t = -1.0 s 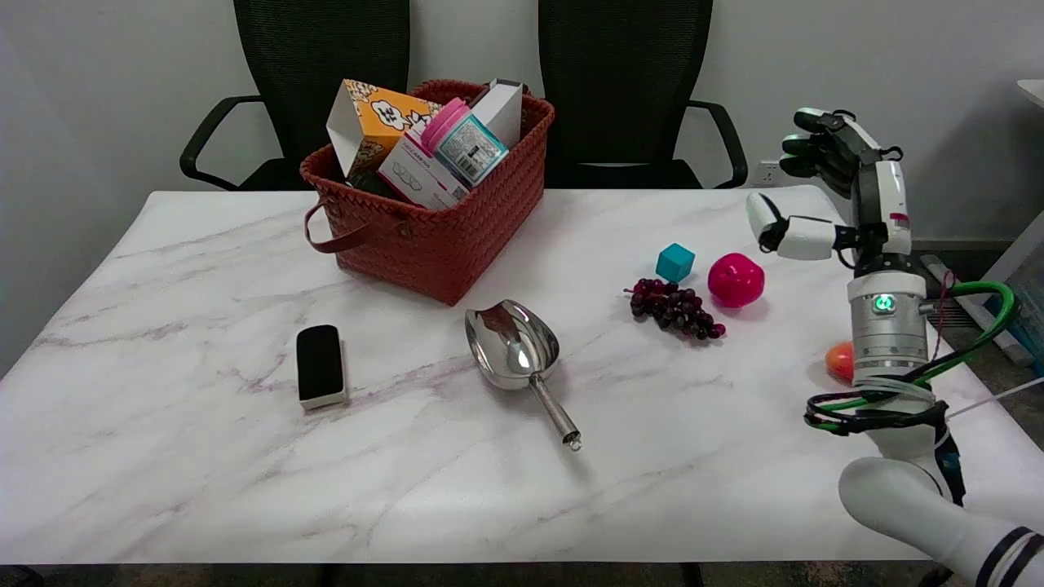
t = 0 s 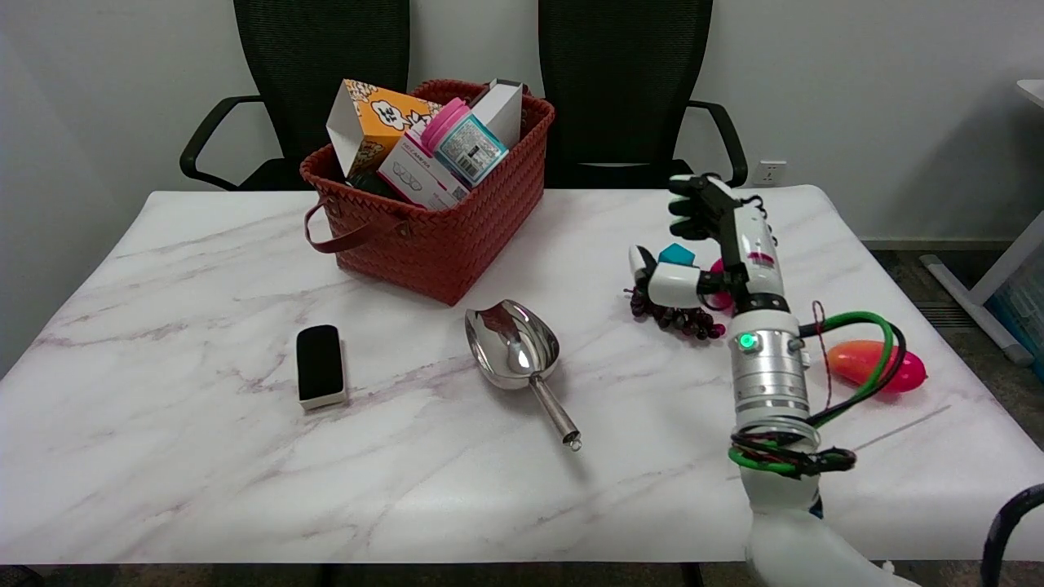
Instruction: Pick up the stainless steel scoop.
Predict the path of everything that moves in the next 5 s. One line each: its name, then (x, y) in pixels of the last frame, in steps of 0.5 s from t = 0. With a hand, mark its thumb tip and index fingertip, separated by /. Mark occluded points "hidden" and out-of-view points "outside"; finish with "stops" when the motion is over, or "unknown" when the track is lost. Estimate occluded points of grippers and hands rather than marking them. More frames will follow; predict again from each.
white five-fingered robot hand: (636, 249)/(670, 183) (599, 228)/(634, 159) (573, 244)/(619, 170) (561, 280)/(621, 202) (552, 319)/(627, 238) (543, 358)/(632, 274) (520, 384)/(612, 302) (498, 407)/(588, 330) (502, 416)/(584, 348) (507, 423)/(580, 364) (510, 429)/(575, 376)

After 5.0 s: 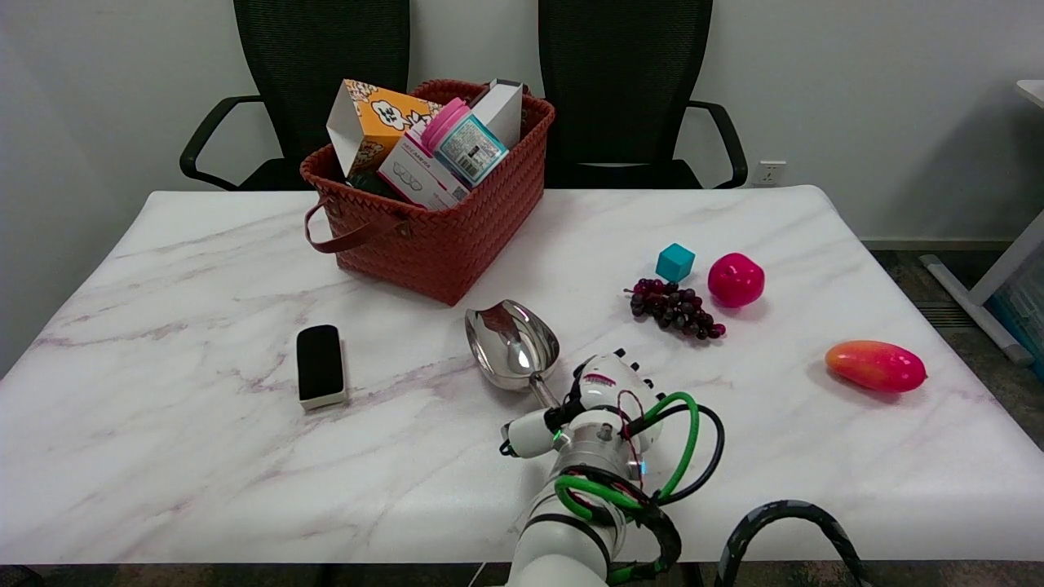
stainless steel scoop: (524, 365) (524, 365) (523, 365) (521, 365) (521, 365) (526, 363) (530, 358) (539, 345) (561, 323) (583, 301) (606, 279)
white five-fingered robot hand: (511, 429)/(576, 375) (502, 432)/(563, 385) (502, 436)/(557, 396) (514, 434)/(554, 402) (526, 428)/(552, 405) (534, 416)/(555, 402) (538, 408)/(557, 395) (546, 394)/(566, 379) (568, 373)/(588, 357) (591, 352)/(610, 335) (615, 331)/(634, 313)

